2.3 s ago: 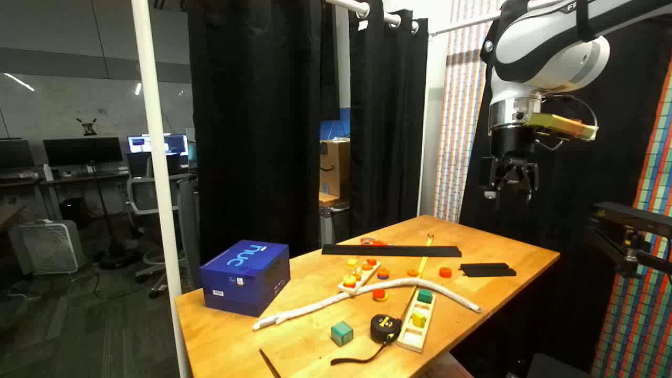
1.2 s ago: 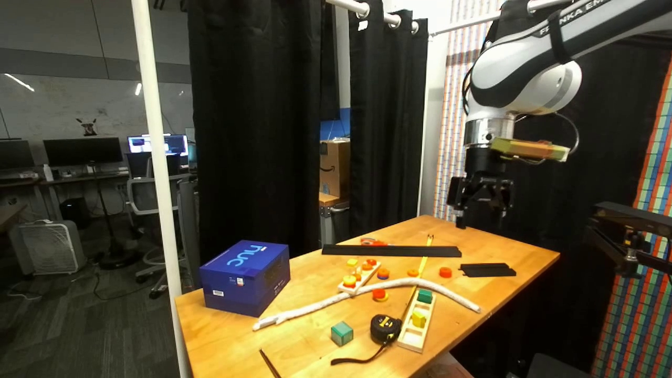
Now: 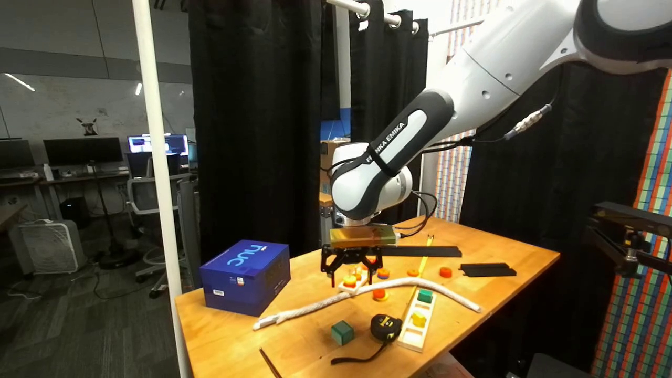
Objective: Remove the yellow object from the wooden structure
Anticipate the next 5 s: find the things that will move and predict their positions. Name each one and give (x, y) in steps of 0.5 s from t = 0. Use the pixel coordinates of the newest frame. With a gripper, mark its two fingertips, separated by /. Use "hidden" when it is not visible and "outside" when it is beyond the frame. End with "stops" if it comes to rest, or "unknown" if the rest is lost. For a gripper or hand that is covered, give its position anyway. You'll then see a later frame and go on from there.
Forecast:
gripper: (368, 283)/(335, 285) (364, 277)/(333, 276) (360, 278)/(332, 274) (361, 281)/(333, 276) (360, 278)/(333, 274) (355, 279)/(341, 277) (353, 278)/(342, 277) (352, 277)/(341, 275) (350, 275)/(339, 273) stops

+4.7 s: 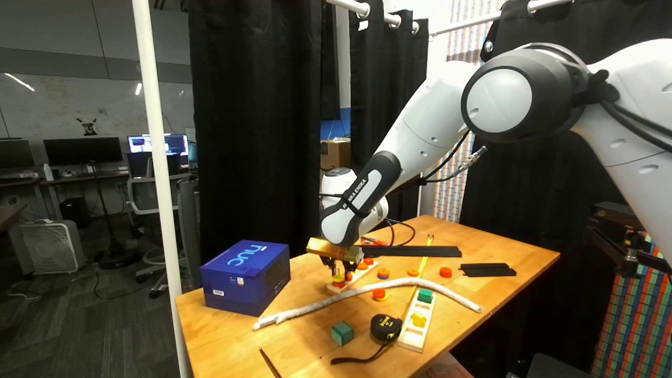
yellow ring: (338, 278) (338, 278) (335, 279) (331, 278) (332, 276) (335, 275) (347, 288) (352, 296) stops
gripper: (346, 277)/(335, 275) (346, 278)/(335, 276) (343, 279)/(332, 276) (338, 277)/(327, 275) (333, 271)/(322, 269) (338, 268)/(326, 266) (355, 286)/(343, 287) (360, 293)/(349, 294) (358, 294)/(347, 295) (368, 296)/(342, 299) (368, 296)/(342, 299)

